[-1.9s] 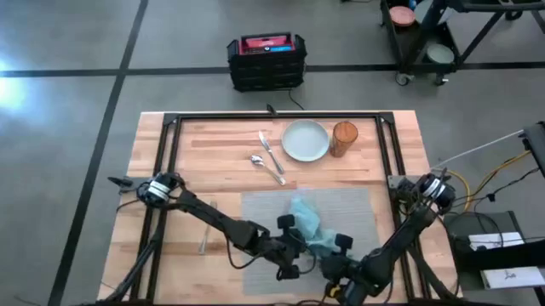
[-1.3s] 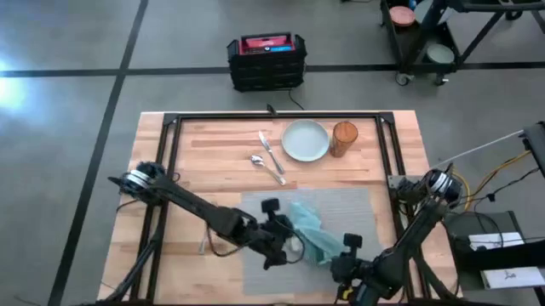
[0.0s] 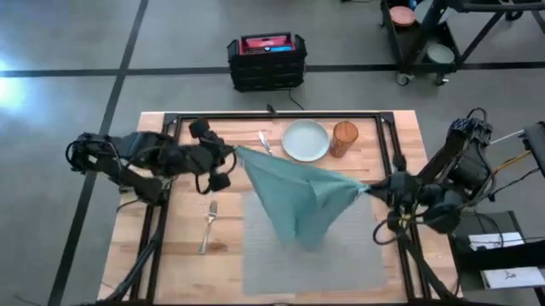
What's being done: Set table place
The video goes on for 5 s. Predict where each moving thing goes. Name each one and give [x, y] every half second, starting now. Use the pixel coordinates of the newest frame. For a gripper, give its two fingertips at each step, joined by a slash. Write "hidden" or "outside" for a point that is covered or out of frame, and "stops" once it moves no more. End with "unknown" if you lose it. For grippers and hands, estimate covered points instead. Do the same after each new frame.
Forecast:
light blue cloth napkin: [300, 192] [300, 177] [325, 194] [324, 209] [327, 218] [332, 224] [332, 224] [331, 224] [325, 232] [309, 237] [308, 238]
left gripper: [237, 147]/[237, 150] [232, 132]/[232, 134] [230, 132]/[230, 134] [255, 183]/[253, 193] [291, 191]/[289, 202] [324, 186]/[322, 195] [328, 188]/[327, 193] [326, 187]/[325, 190] [288, 221]/[287, 223] [256, 247]/[255, 250] [254, 242]/[253, 248]
right gripper: [366, 188]/[366, 190] [379, 167]/[379, 170] [379, 167]/[379, 169] [352, 222]/[352, 225] [339, 255]/[339, 257] [332, 274]/[332, 277] [332, 273]/[332, 275] [336, 269]/[336, 272] [349, 260]/[349, 263] [353, 268]/[353, 271] [352, 267]/[352, 269]

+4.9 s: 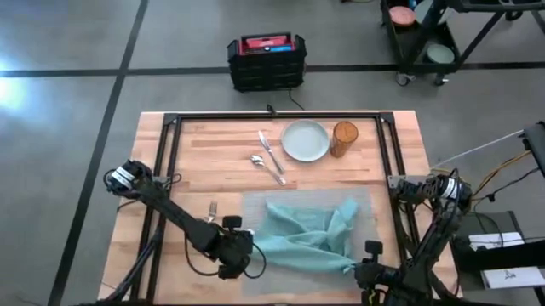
left gripper: [253, 244]/[252, 248] [258, 237]/[256, 245] [262, 229]/[259, 241] [262, 231]/[259, 243] [262, 232]/[259, 243] [262, 232]/[259, 243] [262, 231]/[259, 242] [262, 231]/[259, 240] [262, 233]/[260, 239] [263, 234]/[261, 239] [261, 231]/[261, 234]

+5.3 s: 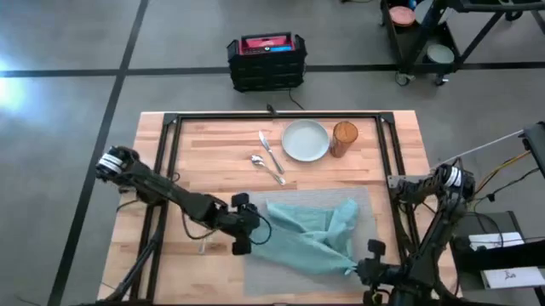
light blue cloth napkin: [307, 238] [307, 229] [307, 228] [307, 229] [307, 228] [307, 227] [303, 213] [302, 189] [301, 163] [297, 158] [291, 191]
left gripper: [259, 224]/[258, 227] [248, 201]/[247, 204] [243, 199]/[243, 201] [245, 205]/[244, 207] [245, 205]/[244, 207] [245, 205]/[244, 207] [237, 184]/[237, 187] [229, 159]/[229, 161] [220, 133]/[221, 135] [221, 139]/[221, 142] [231, 201]/[231, 203]
right gripper: [354, 268]/[354, 270] [354, 257]/[354, 260] [357, 246]/[354, 256] [359, 245]/[355, 256] [352, 241]/[350, 252] [351, 236]/[349, 242] [354, 218]/[353, 221] [363, 181]/[362, 184] [374, 141]/[373, 143] [370, 141]/[369, 143] [354, 200]/[354, 202]

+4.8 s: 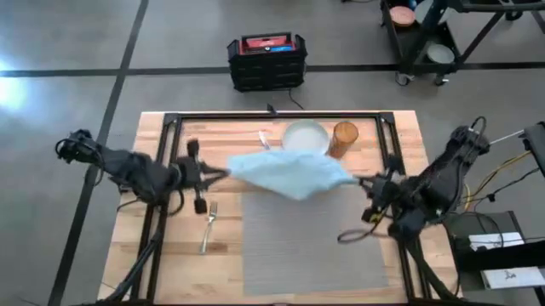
light blue cloth napkin: [291, 173] [291, 213] [291, 227] [292, 230] stops
left gripper: [229, 172]/[229, 174] [233, 237]/[233, 240] [236, 270]/[236, 273] [239, 266]/[239, 274] [254, 244]/[251, 259] [254, 240]/[250, 256] [250, 209]/[245, 225] [242, 180]/[239, 194] [237, 176]/[236, 185] [237, 178]/[236, 181] [238, 176]/[237, 178]
right gripper: [354, 177]/[354, 179] [353, 230]/[353, 232] [353, 259]/[353, 263] [356, 269]/[354, 276] [349, 261]/[345, 275] [348, 259]/[343, 273] [341, 216]/[338, 231] [339, 182]/[338, 197] [341, 181]/[341, 191] [344, 182]/[344, 186] [344, 180]/[344, 183]

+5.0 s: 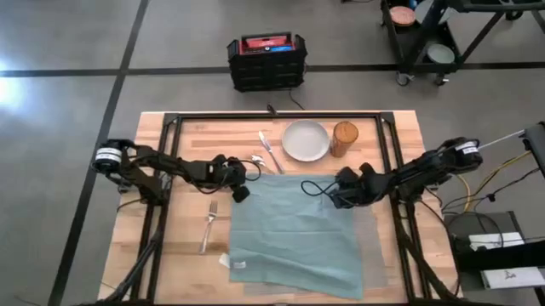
left gripper: [238, 176]/[237, 178] [239, 166]/[239, 168] [244, 179]/[242, 186] [250, 206]/[246, 219] [251, 249]/[249, 265] [238, 270]/[236, 285] [233, 273]/[232, 284] [232, 275]/[232, 279] stops
right gripper: [344, 180]/[344, 183] [344, 171]/[344, 174] [340, 180]/[340, 188] [334, 199]/[333, 214] [330, 245]/[332, 262] [338, 269]/[338, 284] [344, 279]/[344, 289] [347, 283]/[347, 286] [348, 281]/[348, 284] [350, 281]/[350, 284] [352, 283]/[352, 286]

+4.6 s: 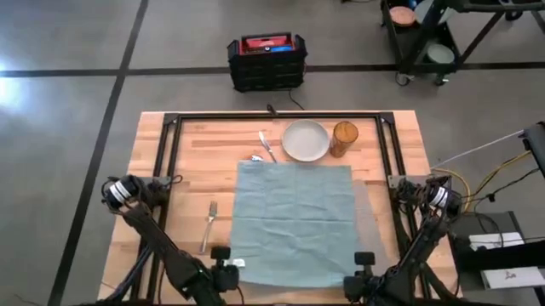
light blue cloth napkin: [295, 224] [296, 228] [298, 232] [298, 236] [297, 240] [296, 244] [294, 240] [293, 228] [293, 221] stops
left gripper: [233, 273]/[233, 276] [235, 277]/[235, 281] [238, 282]/[238, 285] [237, 286]/[237, 289] [235, 289]/[235, 292] [233, 292]/[233, 295] [234, 276]/[234, 279] [239, 241]/[238, 244] [240, 217]/[239, 219] [239, 207]/[238, 209] [238, 204]/[237, 207]
right gripper: [351, 281]/[351, 284] [353, 284]/[353, 287] [354, 287]/[354, 290] [356, 290]/[356, 293] [357, 293]/[357, 296] [358, 296]/[358, 299] [354, 278]/[354, 281] [345, 241]/[345, 243] [340, 215]/[340, 217] [341, 205]/[341, 208] [341, 204]/[341, 206]

